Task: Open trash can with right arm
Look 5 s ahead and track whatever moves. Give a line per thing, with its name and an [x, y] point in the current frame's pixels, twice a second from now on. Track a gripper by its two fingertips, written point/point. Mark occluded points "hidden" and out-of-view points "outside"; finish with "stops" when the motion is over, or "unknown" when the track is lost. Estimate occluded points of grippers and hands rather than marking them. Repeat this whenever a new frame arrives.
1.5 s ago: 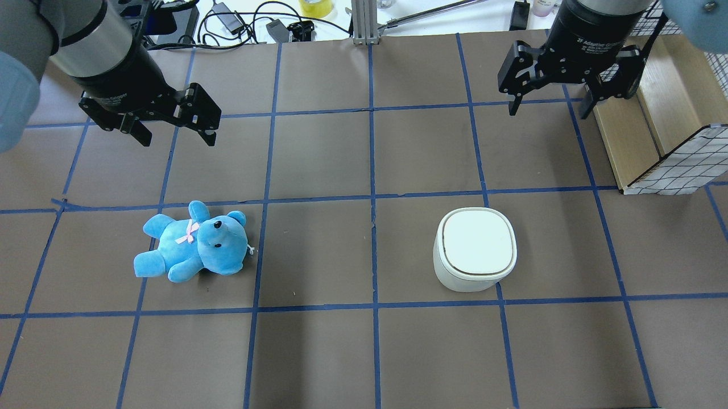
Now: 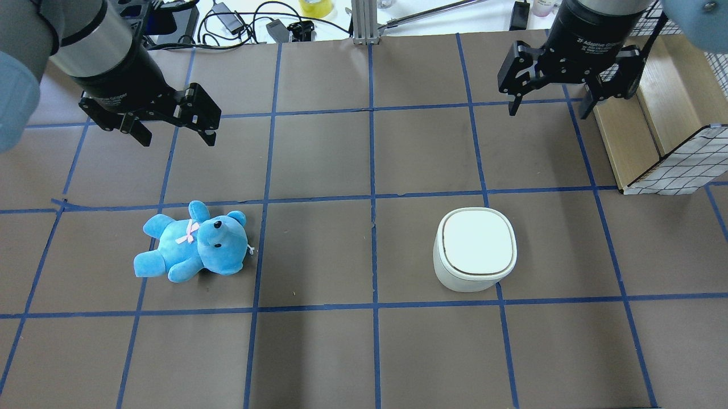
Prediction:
robot's right gripper: [515, 111]/[580, 114] [495, 126]/[547, 130] [491, 192]/[491, 192] [486, 218]/[486, 218] [487, 221]/[487, 221] [495, 232]/[495, 232] [494, 240]/[494, 240] [497, 229]/[497, 229] [510, 194]/[510, 194] [521, 153]/[521, 153] [535, 136]/[535, 136]

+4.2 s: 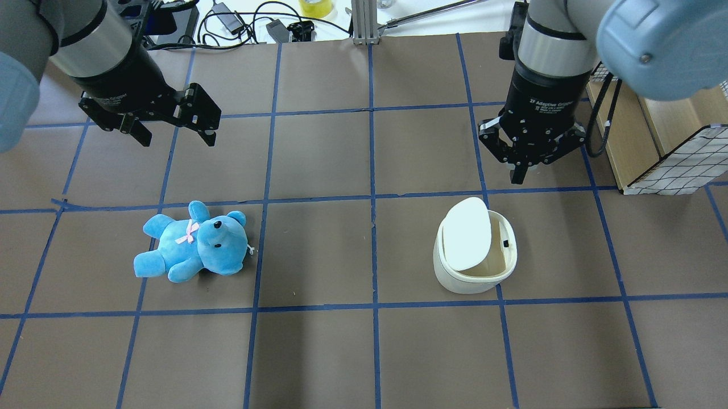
robot's right gripper: [517, 178]/[517, 178] [527, 145]/[527, 145] [533, 130]/[538, 130] [512, 115]/[568, 116] [513, 108]/[577, 109] [514, 110]/[578, 112] [516, 97]/[578, 97] [522, 114]/[584, 112] [524, 123]/[587, 121] stops

